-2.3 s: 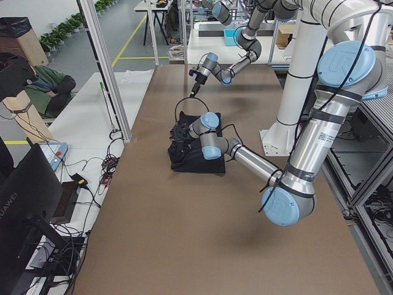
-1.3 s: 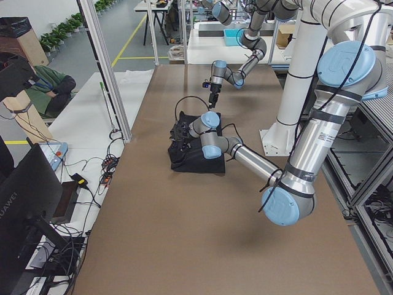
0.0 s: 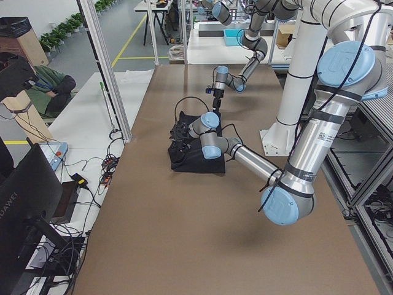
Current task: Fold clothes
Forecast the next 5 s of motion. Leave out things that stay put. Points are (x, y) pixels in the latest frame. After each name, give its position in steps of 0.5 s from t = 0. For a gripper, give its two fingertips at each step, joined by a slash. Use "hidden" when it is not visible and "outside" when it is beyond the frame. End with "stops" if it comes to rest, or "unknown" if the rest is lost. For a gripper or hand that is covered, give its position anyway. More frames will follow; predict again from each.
black garment: (196, 143) (196, 143) (196, 143) (196, 143) (196, 142) (197, 141) (207, 141) (211, 141) (214, 141) stops
left gripper: (181, 153)/(187, 148) (181, 153)/(187, 148) (181, 153)/(187, 148) (181, 153)/(187, 148) (181, 153)/(187, 148) (181, 153)/(187, 148) (181, 153)/(188, 148) (181, 153)/(188, 148) (184, 154)/(191, 150) (192, 158)/(199, 153) (200, 162)/(206, 157)
right gripper: (215, 114)/(217, 113) (216, 115)/(218, 114) (217, 115)/(218, 114) (217, 116)/(219, 115) (218, 112)/(219, 111) (218, 108)/(219, 107) (234, 109)/(236, 108) (242, 109)/(244, 109) (244, 109)/(245, 108) (237, 107)/(239, 106) (230, 106)/(232, 104)

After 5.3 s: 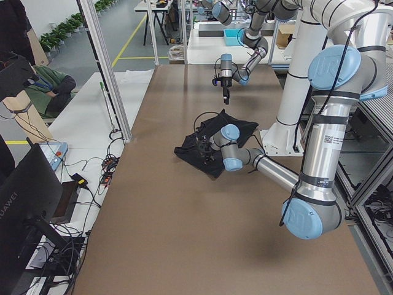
black garment: (216, 142) (216, 142) (216, 142) (216, 142) (216, 142) (216, 141) (216, 141) (213, 140) (210, 140) (206, 139) (202, 139)
left gripper: (205, 164)/(211, 160) (209, 169)/(215, 166) (212, 175)/(219, 172) (216, 180)/(222, 178) (218, 182)/(223, 179) (220, 177)/(223, 176) (221, 173)/(223, 172) (213, 173)/(215, 172) (202, 171)/(205, 171) (190, 167)/(192, 166) (179, 161)/(181, 161)

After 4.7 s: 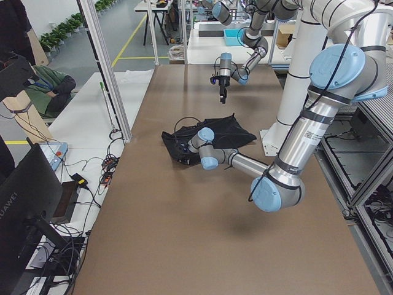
black garment: (204, 139) (201, 139) (197, 140) (193, 140) stops
left gripper: (184, 164)/(186, 163) (174, 159)/(176, 158) (164, 153)/(166, 152) (154, 147)/(156, 147) (151, 143)/(156, 140) (150, 140)/(157, 135) (154, 142)/(162, 137) (159, 144)/(167, 138) (163, 145)/(171, 140) stops
right gripper: (222, 104)/(224, 102) (222, 104)/(224, 102) (222, 104)/(224, 102) (222, 104)/(224, 102) (219, 103)/(221, 101) (214, 103)/(216, 101) (207, 110)/(209, 108) (199, 116)/(202, 115) (193, 122)/(196, 121) (191, 124)/(195, 124) (191, 126)/(195, 126)

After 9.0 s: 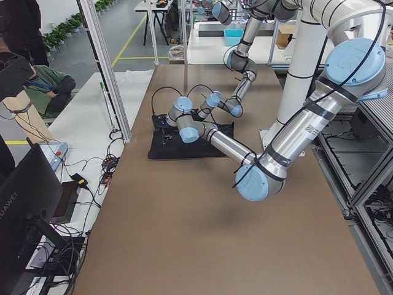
right gripper: (193, 127)/(195, 127) (193, 127)/(195, 127) (193, 127)/(195, 127) (193, 127)/(194, 127) (191, 126)/(193, 126) (190, 124)/(192, 124) (190, 124)/(191, 124) (189, 124)/(191, 124) (189, 124)/(191, 124) (189, 122)/(191, 122) (187, 118)/(190, 118)

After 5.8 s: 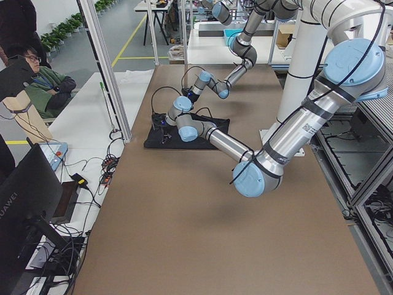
left gripper: (162, 143)/(170, 137) (161, 143)/(169, 137) (160, 142)/(168, 136) (159, 140)/(167, 134) (158, 138)/(166, 131) (158, 136)/(166, 129) stops
right gripper: (185, 109)/(188, 109) (183, 109)/(186, 109) (181, 110)/(184, 110) (179, 113)/(182, 113) (179, 112)/(182, 112) (180, 104)/(183, 104) (184, 101)/(187, 101) (186, 107)/(189, 107) (187, 112)/(190, 112) (187, 114)/(190, 114) (193, 113)/(195, 113)

